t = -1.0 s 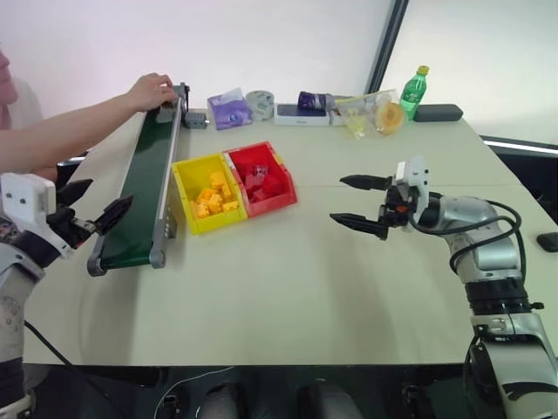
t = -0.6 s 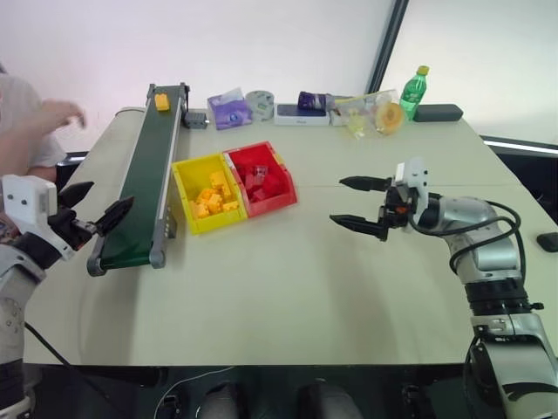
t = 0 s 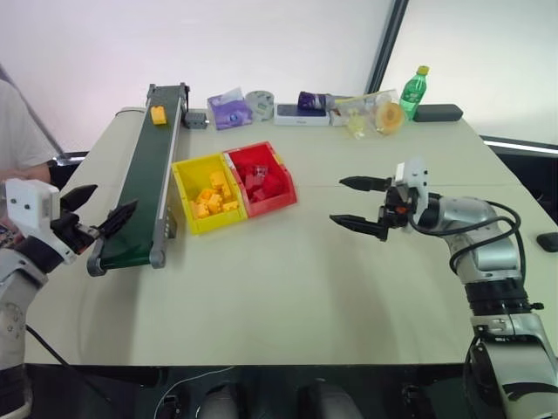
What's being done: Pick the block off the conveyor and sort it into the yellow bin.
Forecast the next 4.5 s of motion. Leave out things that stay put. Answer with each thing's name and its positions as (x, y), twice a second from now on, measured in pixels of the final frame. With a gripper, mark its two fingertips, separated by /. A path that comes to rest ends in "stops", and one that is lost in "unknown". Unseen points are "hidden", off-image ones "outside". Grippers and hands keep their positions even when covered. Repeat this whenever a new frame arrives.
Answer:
yellow toy block: (159, 115) (153, 128) (153, 142) (151, 158) (143, 176) (137, 196) (176, 181) (203, 176) (206, 185) (207, 189)
left gripper: (98, 185)/(138, 201) (97, 202)/(143, 208) (81, 230)/(132, 231) (81, 208)/(132, 209) (99, 181)/(146, 182) (122, 197)/(157, 197) (164, 181)/(191, 180) (182, 178)/(207, 177) (135, 193)/(168, 200) (91, 217)/(126, 230)

